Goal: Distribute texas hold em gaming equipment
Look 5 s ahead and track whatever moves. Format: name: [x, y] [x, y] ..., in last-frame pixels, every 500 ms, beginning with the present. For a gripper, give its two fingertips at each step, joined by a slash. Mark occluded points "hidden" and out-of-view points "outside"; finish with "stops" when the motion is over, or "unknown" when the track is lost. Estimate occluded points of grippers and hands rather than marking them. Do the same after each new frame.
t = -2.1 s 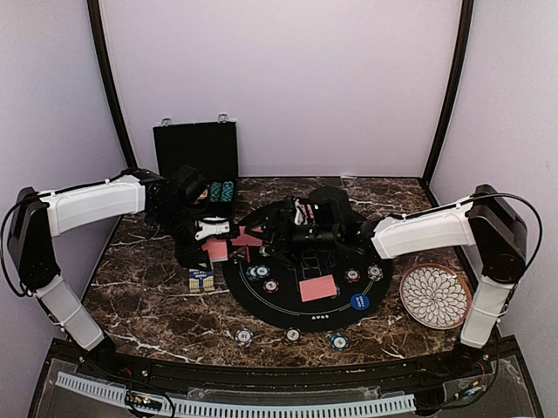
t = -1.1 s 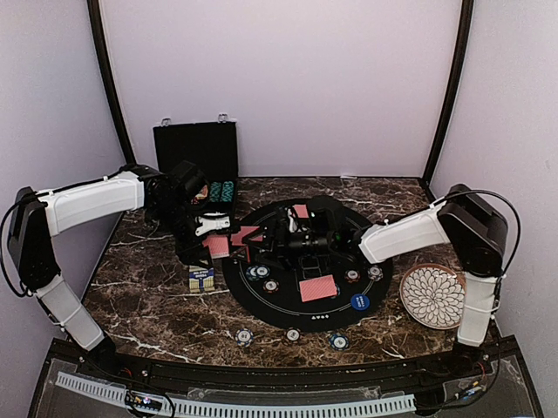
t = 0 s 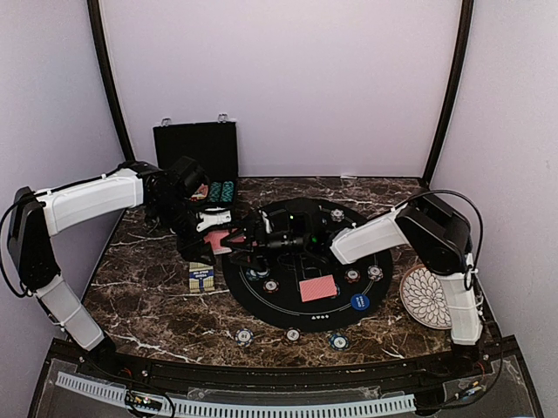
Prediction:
red-backed playing card: [218, 240] [219, 241] [222, 242] [227, 243] [228, 244] [240, 235] [277, 207] [298, 198] [302, 208] stops
robot's right gripper: [222, 244]/[231, 261] [210, 241]/[218, 258] [218, 241]/[226, 254] [227, 241]/[233, 250] [233, 245]/[237, 250] [239, 240]/[239, 240] [296, 203]/[296, 203] [303, 202]/[303, 202] [306, 202]/[314, 207] [300, 194]/[314, 203] [256, 246]/[267, 256]

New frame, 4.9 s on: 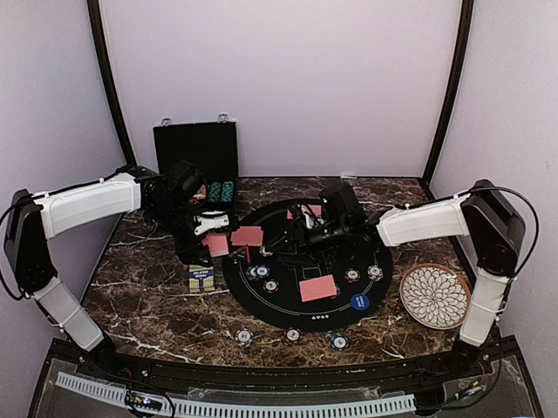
red-backed playing card: [215, 243] [216, 242] [217, 240] [218, 238] [219, 238] [221, 239] [225, 241] [223, 240] [229, 241] [259, 245] [303, 276]
robot's right gripper: [267, 248]/[279, 258] [239, 247]/[248, 259] [226, 240]/[234, 253] [221, 239]/[229, 253] [214, 236]/[221, 251] [214, 237]/[221, 249] [224, 238]/[229, 247] [228, 236]/[232, 242] [234, 245]/[234, 245] [269, 246]/[269, 246] [313, 276]/[313, 276]

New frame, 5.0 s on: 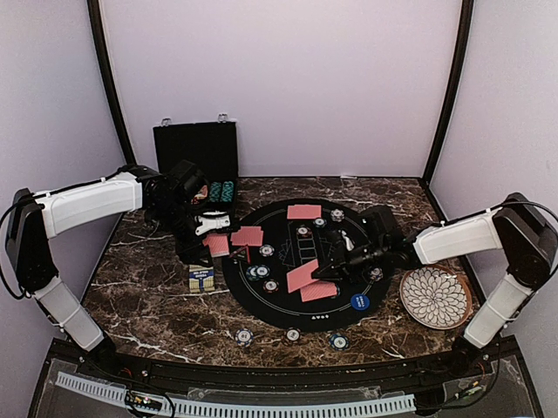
red-backed playing card: [303, 275] [316, 291] [316, 291] [316, 292] [312, 295] [313, 302] [312, 305] stops
red-backed playing card: [317, 288] [317, 288] [317, 288] [317, 288] [314, 295] [313, 301] [312, 305] stops
robot's right gripper: [313, 276]/[313, 276] [325, 288]/[333, 292] [322, 255]/[336, 258] [308, 271]/[319, 272] [305, 282]/[316, 282] [309, 289]/[319, 288] [307, 294]/[318, 293] [300, 282]/[319, 280] [270, 244]/[286, 253] [238, 246]/[251, 260] [222, 241]/[233, 257]

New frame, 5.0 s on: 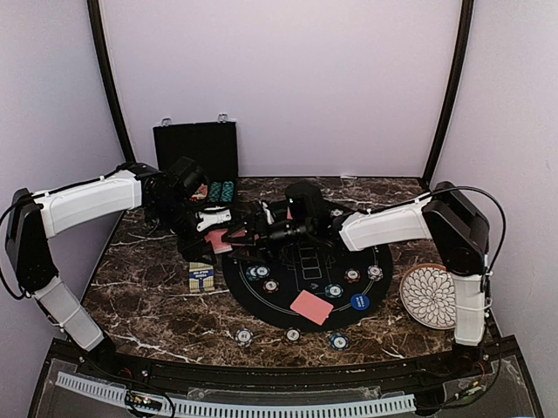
red-backed number card with yellow face: [218, 239] [216, 235] [218, 235] [221, 236] [222, 236] [222, 236] [224, 237] [225, 238] [240, 232] [299, 212] [328, 221]
robot's right gripper: [223, 240]/[234, 256] [211, 242]/[221, 258] [223, 242]/[231, 259] [223, 230]/[229, 249] [209, 230]/[215, 248] [218, 237]/[223, 250] [226, 235]/[231, 245] [231, 233]/[233, 239] [241, 240]/[241, 240] [304, 205]/[304, 205] [340, 216]/[340, 216]

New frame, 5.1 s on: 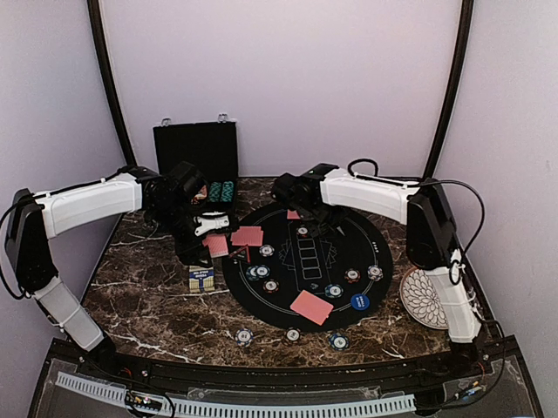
red-backed number card with yellow face: [331, 228] [317, 243] [312, 247] stops
robot's right gripper: [334, 223]/[334, 223] [313, 249]/[316, 247] [286, 255]/[305, 246] [300, 224]/[312, 225] [302, 238]/[306, 239] [302, 234]/[305, 234] [304, 233]/[315, 235] [315, 258]/[320, 259] [306, 249]/[310, 250] [305, 250]/[308, 251] [320, 269]/[324, 270]

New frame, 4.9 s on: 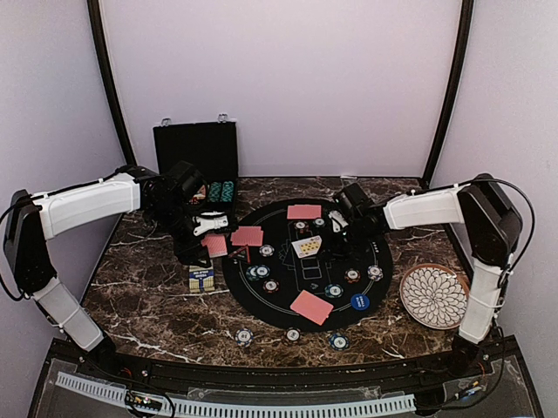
red poker chip stack: [352, 275] hidden [352, 275] [352, 275] [357, 281] [359, 284] stops
robot's right gripper: [317, 258]/[321, 259] [321, 282]/[325, 282] [323, 280]/[329, 280] [336, 262]/[340, 263] [345, 272]/[349, 272] [335, 267]/[347, 269] [273, 246]/[290, 258] [242, 242]/[255, 257] [222, 242]/[234, 257] [213, 243]/[223, 258] [212, 236]/[219, 252]

